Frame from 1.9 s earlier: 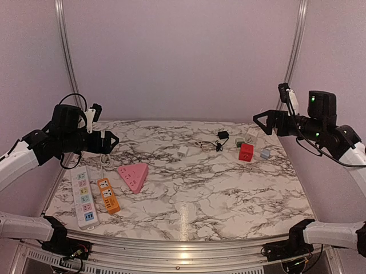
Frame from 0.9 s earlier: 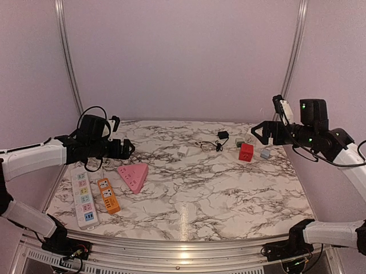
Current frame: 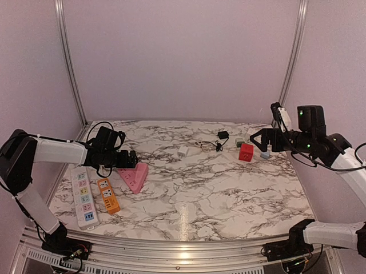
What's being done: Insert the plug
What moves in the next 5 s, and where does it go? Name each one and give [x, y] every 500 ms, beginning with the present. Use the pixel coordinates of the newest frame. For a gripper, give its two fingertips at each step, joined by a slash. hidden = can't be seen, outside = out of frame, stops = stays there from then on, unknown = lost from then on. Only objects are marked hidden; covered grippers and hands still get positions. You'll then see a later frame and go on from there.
pink triangular power strip: [134, 176] [134, 176] [137, 177] [137, 178] [138, 178] [143, 177] [155, 174] [162, 173] [162, 173] [163, 173] [170, 173]
robot's left gripper: [119, 161]/[137, 160] [121, 164]/[139, 163] [119, 169]/[136, 166] [116, 169]/[134, 167] [117, 173]/[136, 171] [127, 184]/[146, 182] [150, 183]/[168, 182] [158, 166]/[175, 166] [143, 158]/[161, 157] [148, 166]/[165, 165] [154, 177]/[172, 177]
robot's right gripper: [251, 138]/[268, 137] [250, 138]/[268, 137] [248, 138]/[265, 138] [247, 138]/[264, 138] [247, 139]/[264, 139] [245, 143]/[261, 144] [244, 143]/[260, 145] [244, 146]/[260, 147] [244, 146]/[260, 147] [244, 146]/[260, 148] [243, 149]/[260, 150]

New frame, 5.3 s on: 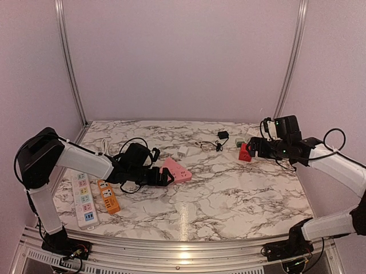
red cube plug adapter: [246, 152] [246, 152] [246, 152] [246, 152] [246, 153] [246, 144] [238, 140] [236, 154] [242, 175] [241, 183] [240, 182]
robot's left gripper: [156, 180]/[173, 180] [149, 175]/[167, 174] [147, 175]/[166, 176] [147, 175]/[166, 176] [148, 175]/[167, 177] [150, 174]/[169, 176] [162, 163]/[182, 166] [175, 161]/[195, 166] [168, 168]/[188, 173] [166, 170]/[186, 176] [164, 171]/[184, 177]
robot's right gripper: [247, 147]/[266, 149] [246, 142]/[264, 146] [242, 144]/[259, 148] [239, 147]/[254, 151] [240, 150]/[251, 152] [240, 141]/[251, 143] [235, 133]/[244, 138] [228, 146]/[238, 151] [235, 171]/[247, 174] [234, 179]/[246, 182] [228, 176]/[247, 179]

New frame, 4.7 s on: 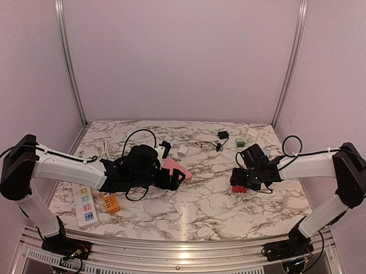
red cube plug adapter: [240, 183] [240, 182] [240, 182] [240, 182] [240, 183] [240, 183] [237, 187] [235, 189] stops
robot's left gripper: [165, 172]/[185, 177] [164, 171]/[184, 177] [164, 172]/[184, 177] [164, 172]/[184, 177] [165, 174]/[184, 179] [164, 176]/[184, 181] [164, 178]/[184, 184] [181, 174]/[199, 184] [212, 178]/[227, 194] [220, 187]/[233, 205] [221, 185]/[234, 202]
robot's right gripper: [230, 180]/[247, 183] [228, 167]/[247, 169] [225, 167]/[242, 165] [223, 170]/[239, 169] [227, 170]/[243, 170] [227, 172]/[243, 172] [227, 176]/[242, 177] [226, 180]/[240, 182] [241, 161]/[257, 167] [245, 159]/[262, 167] [246, 160]/[263, 168]

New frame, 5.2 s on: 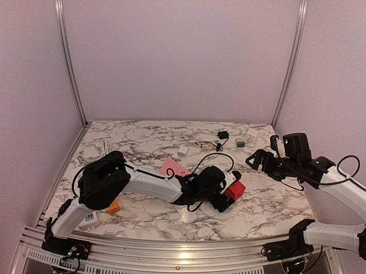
red cube plug adapter: [234, 190] [234, 189] [234, 188] [226, 184] [225, 180] [227, 184] [227, 188] [227, 189] [228, 188] [231, 182] [235, 176]
robot's left gripper: [222, 186]/[234, 202] [224, 186]/[235, 201] [227, 189]/[234, 197] [219, 189]/[226, 199] [216, 177]/[223, 190] [219, 179]/[224, 190] [220, 182]/[224, 193] [220, 182]/[223, 193] [221, 182]/[224, 193] [221, 183]/[224, 193] [210, 175]/[221, 194]
robot's right gripper: [247, 160]/[263, 169] [246, 164]/[263, 172] [246, 167]/[262, 175] [243, 170]/[259, 178] [236, 169]/[248, 179] [233, 164]/[241, 177] [229, 171]/[239, 183] [228, 179]/[237, 190] [226, 179]/[233, 189] [227, 182]/[231, 189] [231, 174]/[237, 181]

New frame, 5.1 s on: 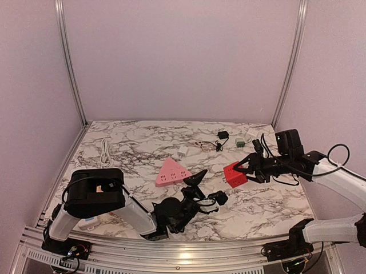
pink triangular power strip: [173, 174] [173, 174] [173, 174] [173, 174] [173, 175] [173, 181] [173, 188] stops
red cube plug adapter: [236, 174] [239, 167] [242, 164] [244, 163] [242, 164] [232, 163] [216, 166] [201, 173] [191, 178] [191, 180] [190, 181]
robot's left gripper: [206, 171]/[220, 191] [187, 147]/[207, 163] [162, 139]/[180, 141] [162, 153]/[176, 152] [164, 159]/[174, 158] [165, 164]/[174, 163] [162, 173]/[171, 172] [159, 170]/[171, 168] [149, 168]/[166, 166] [144, 169]/[165, 166] [144, 169]/[165, 166]
robot's right gripper: [235, 168]/[241, 174] [239, 160]/[247, 164] [242, 158]/[251, 161] [242, 159]/[251, 162] [242, 159]/[250, 163] [230, 159]/[239, 161] [213, 164]/[222, 163] [193, 169]/[201, 165] [189, 177]/[198, 173] [188, 179]/[197, 175] [187, 180]/[197, 176]

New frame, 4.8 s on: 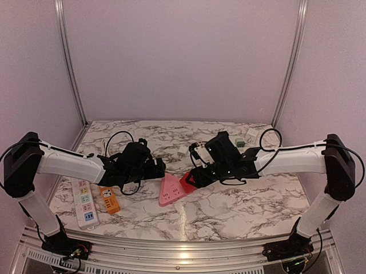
pink triangular power strip: [173, 190] [173, 190] [173, 189] [173, 189] [172, 188] [170, 187] [169, 187] [166, 187] stops
red cube plug adapter: [190, 182] [189, 181] [188, 181] [187, 181] [185, 180] [183, 180] [181, 179] [178, 179] [175, 179] stops
robot's left gripper: [144, 169]/[165, 166] [144, 169]/[165, 166] [144, 169]/[165, 166] [144, 169]/[165, 166] [144, 171]/[164, 168] [143, 171]/[164, 168] [143, 171]/[164, 168] [144, 172]/[164, 169] [143, 172]/[164, 170] [141, 175]/[162, 172] [140, 177]/[160, 174]
robot's right gripper: [187, 180]/[197, 176] [186, 179]/[196, 175] [184, 180]/[194, 175] [184, 180]/[195, 175] [181, 180]/[191, 174] [179, 180]/[189, 173] [177, 181]/[186, 173] [175, 183]/[183, 175] [173, 183]/[181, 175] stops

